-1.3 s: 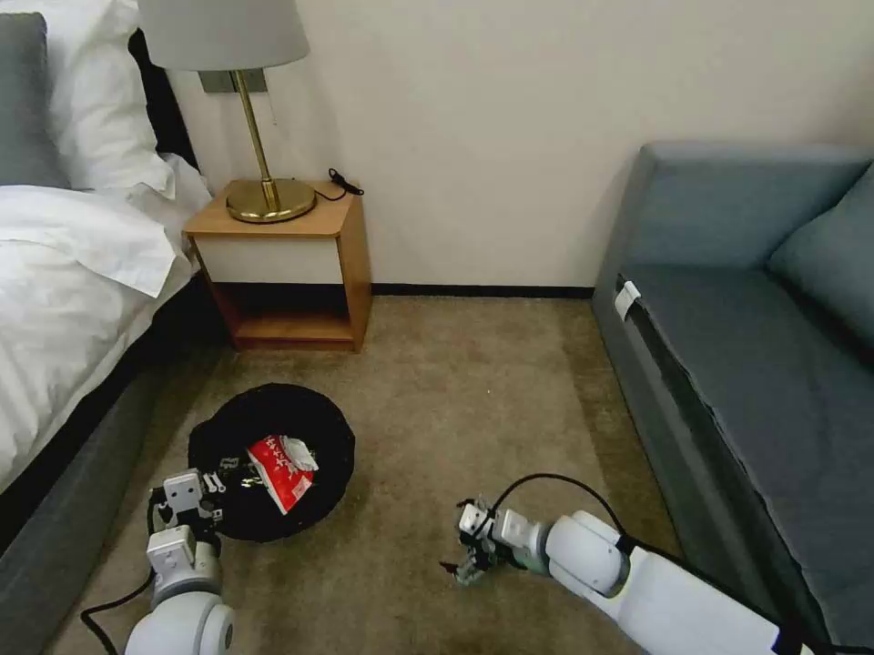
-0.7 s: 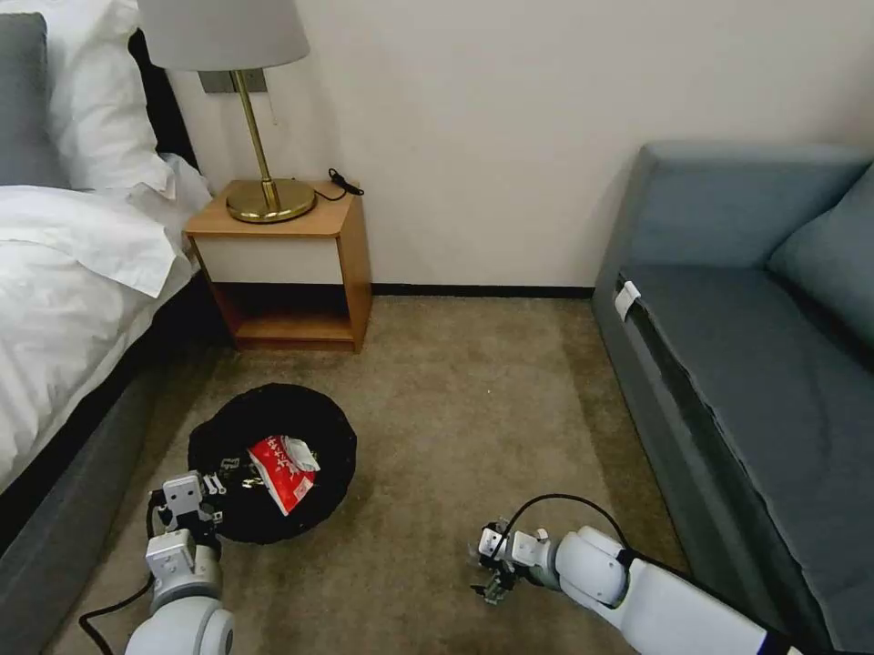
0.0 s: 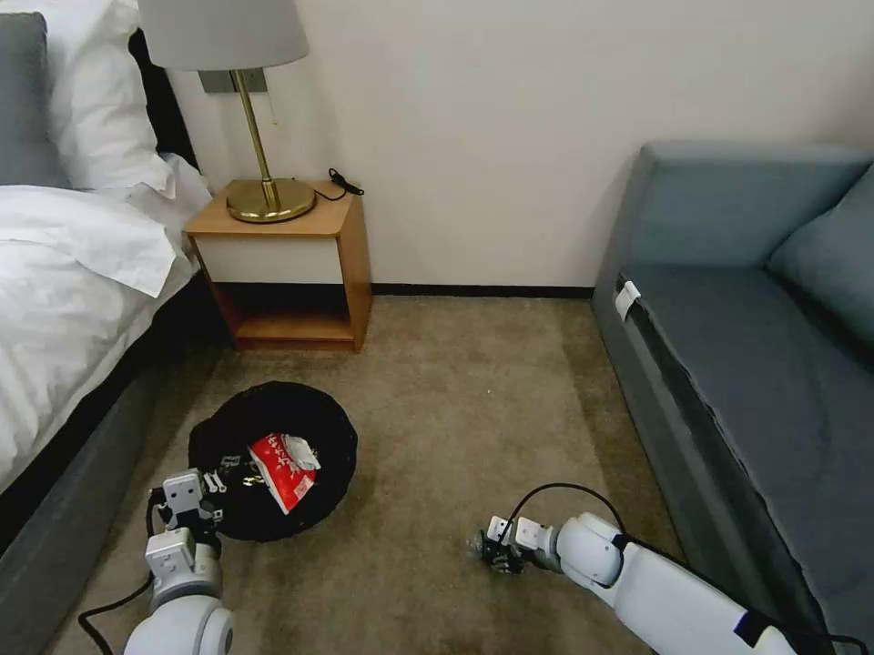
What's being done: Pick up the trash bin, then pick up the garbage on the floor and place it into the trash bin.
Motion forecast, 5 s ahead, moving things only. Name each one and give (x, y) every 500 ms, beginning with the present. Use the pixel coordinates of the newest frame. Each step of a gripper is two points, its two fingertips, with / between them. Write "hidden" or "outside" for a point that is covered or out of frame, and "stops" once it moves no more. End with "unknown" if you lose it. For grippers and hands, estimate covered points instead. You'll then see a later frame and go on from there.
trash bin with black liner: (273, 461) (275, 461) (281, 462) (286, 464) (290, 466) (291, 464) (290, 464) (284, 457) (272, 460) (275, 468) (272, 471)
clear plastic bottle with green label: (497, 551) (487, 517) (439, 448) (379, 401) (328, 393) (305, 454) (293, 475) (292, 475) (289, 491) hidden hidden
red and white wrapper: (283, 471) (285, 470) (290, 472) (296, 475) (301, 477) (301, 474) (302, 475) (304, 469) (289, 473) (287, 473) (280, 479)
robot's left gripper: (203, 452)/(204, 452) (205, 451)/(206, 450) (210, 454)/(211, 454) (220, 454)/(221, 454) (224, 456)/(225, 456) (225, 452)/(226, 452) (224, 455)/(225, 455) (219, 458)/(219, 457) (206, 501)/(207, 500) (211, 480)/(223, 467) (181, 401)/(239, 392)
robot's right gripper: (492, 529)/(485, 557) (483, 512)/(479, 525) (434, 428)/(426, 437) (380, 373)/(369, 376) (337, 368)/(326, 371) (316, 435)/(296, 447) (332, 426)/(286, 455) (413, 361)/(365, 375) (492, 348)/(445, 352) (520, 359)/(472, 360) (572, 373)/(522, 366)

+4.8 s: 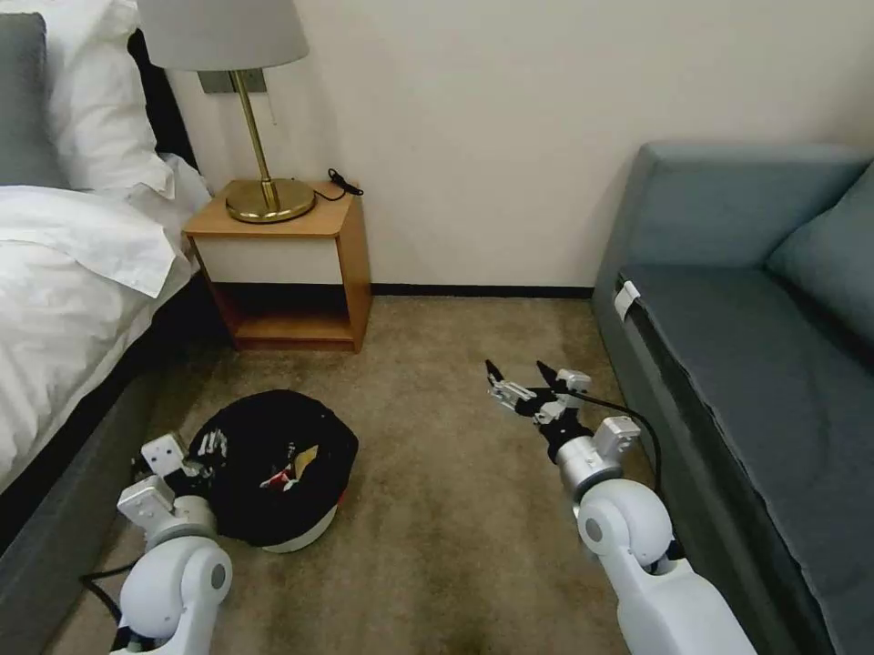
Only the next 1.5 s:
robot's left gripper: (178, 435)/(215, 417) (231, 392)/(303, 402) (235, 407)/(311, 416) (233, 407)/(309, 416)
robot's right gripper: (542, 364)/(493, 363) (605, 396)/(553, 382) (610, 428)/(555, 409) (609, 428)/(554, 409)

